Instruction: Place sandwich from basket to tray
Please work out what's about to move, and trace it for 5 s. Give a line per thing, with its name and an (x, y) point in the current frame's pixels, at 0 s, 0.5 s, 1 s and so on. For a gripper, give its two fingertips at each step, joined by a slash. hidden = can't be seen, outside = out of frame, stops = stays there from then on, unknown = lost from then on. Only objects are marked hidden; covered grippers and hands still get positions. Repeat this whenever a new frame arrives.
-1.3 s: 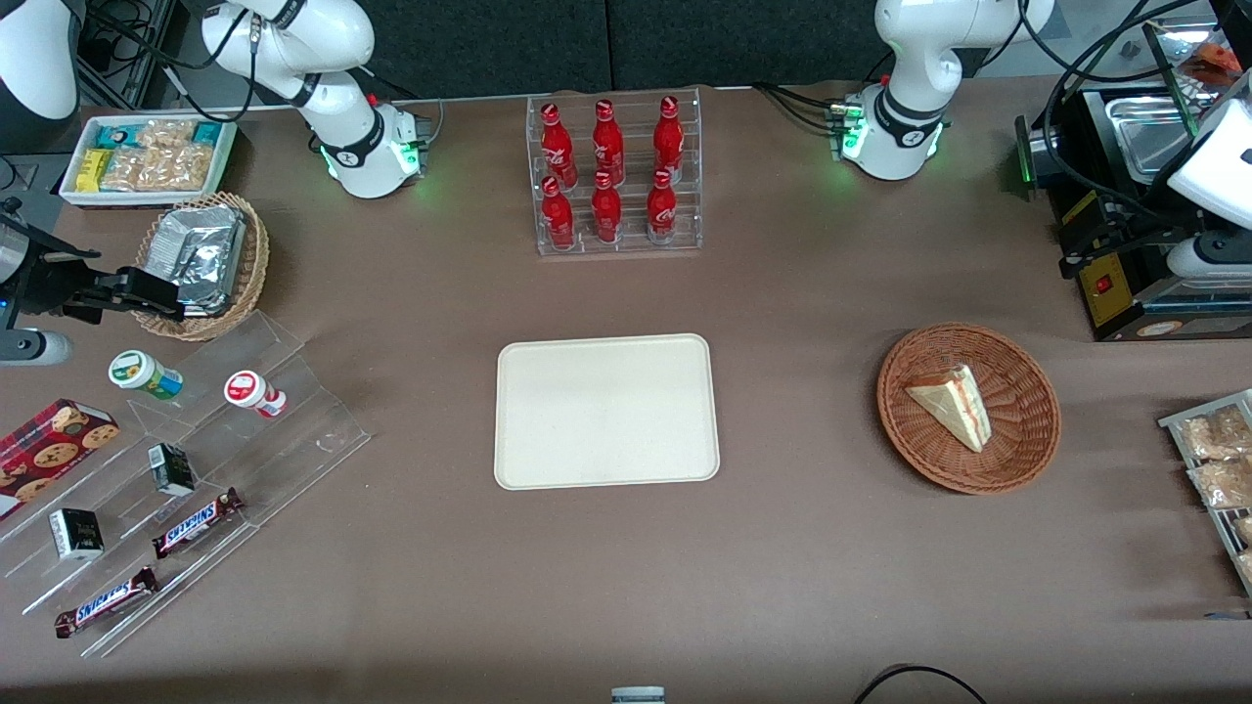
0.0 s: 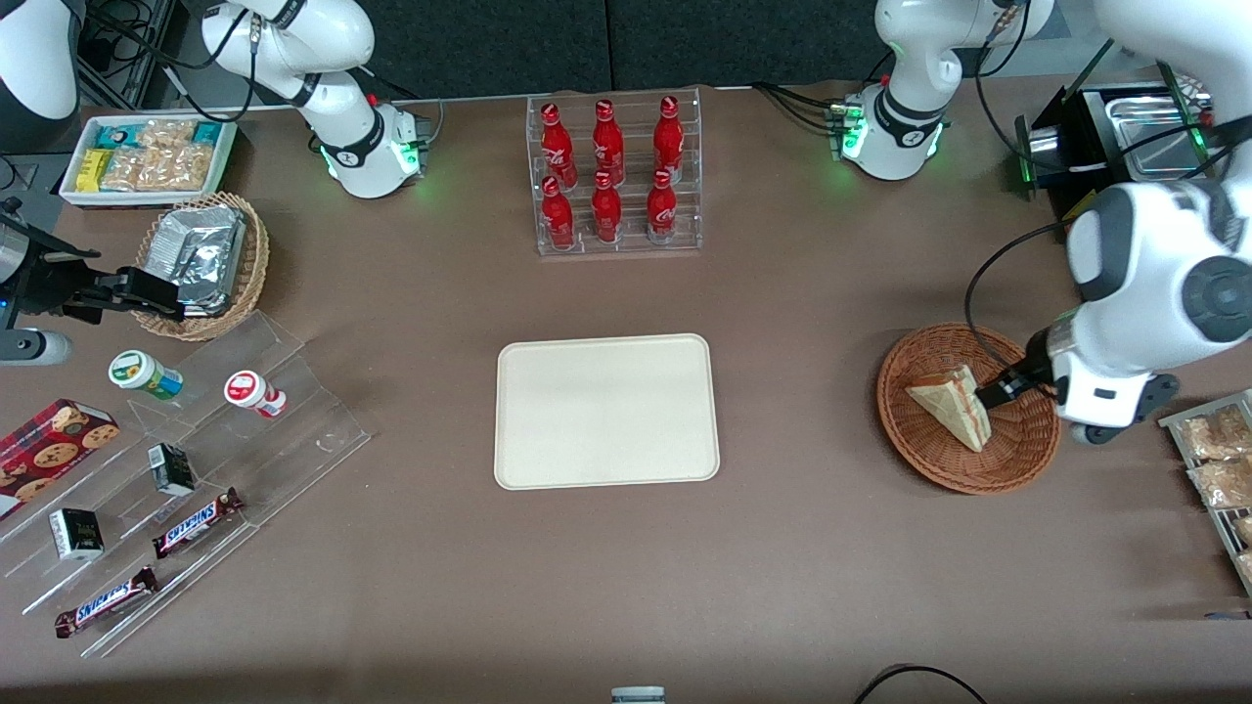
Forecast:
triangular sandwich: (955, 405) (955, 405) (955, 405) (940, 401) (881, 383) (817, 370) (701, 401) (631, 417) (619, 418) stops
gripper: (985, 392)/(1035, 358) (962, 409)/(1001, 371) (946, 412)/(981, 376) (949, 410)/(967, 393) (976, 385)/(987, 378) (808, 356)/(819, 352) (679, 370)/(690, 369) (621, 395)/(630, 395) (617, 408)/(626, 408) (606, 414)/(633, 413) (657, 427)/(718, 419)

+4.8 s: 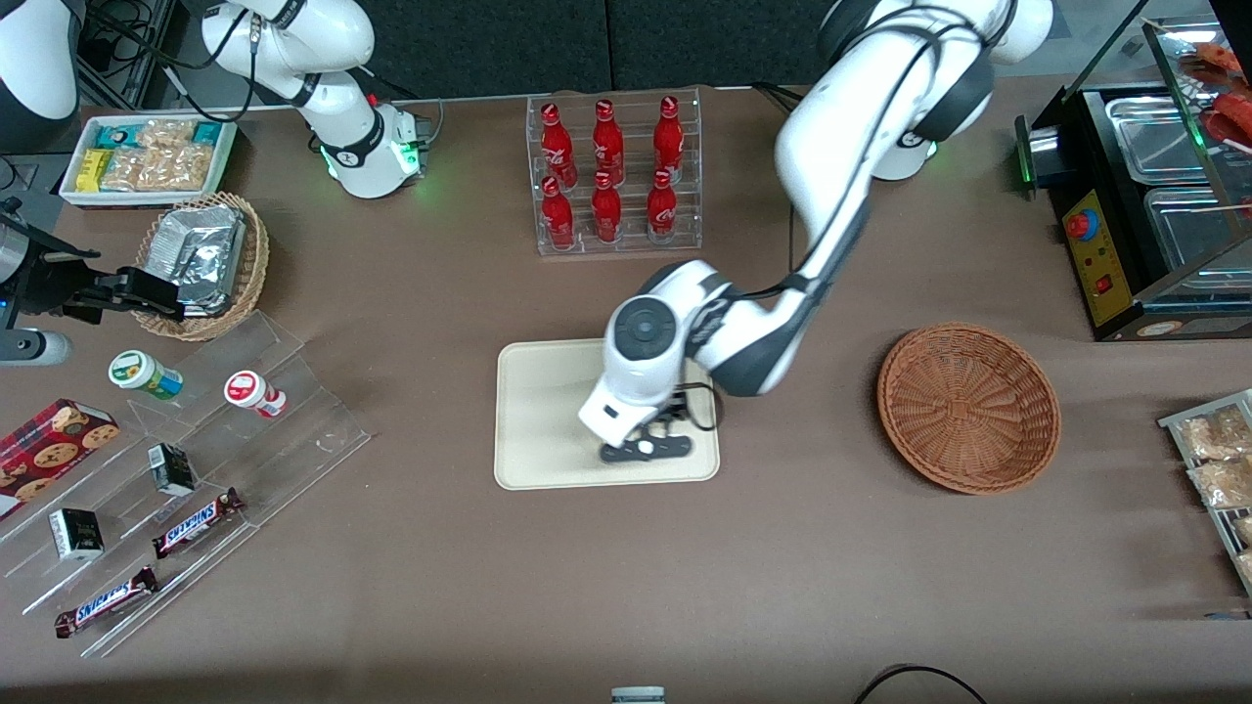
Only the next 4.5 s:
gripper: (615, 429)/(665, 424) (730, 420)/(793, 414) (866, 385)/(930, 385) (972, 327)/(1043, 326) (1028, 310)/(1105, 305) (1044, 312)/(1123, 306) (1042, 312)/(1121, 307) (1052, 313)/(1131, 307) (1063, 304)/(1143, 297) (1066, 274)/(1149, 268)

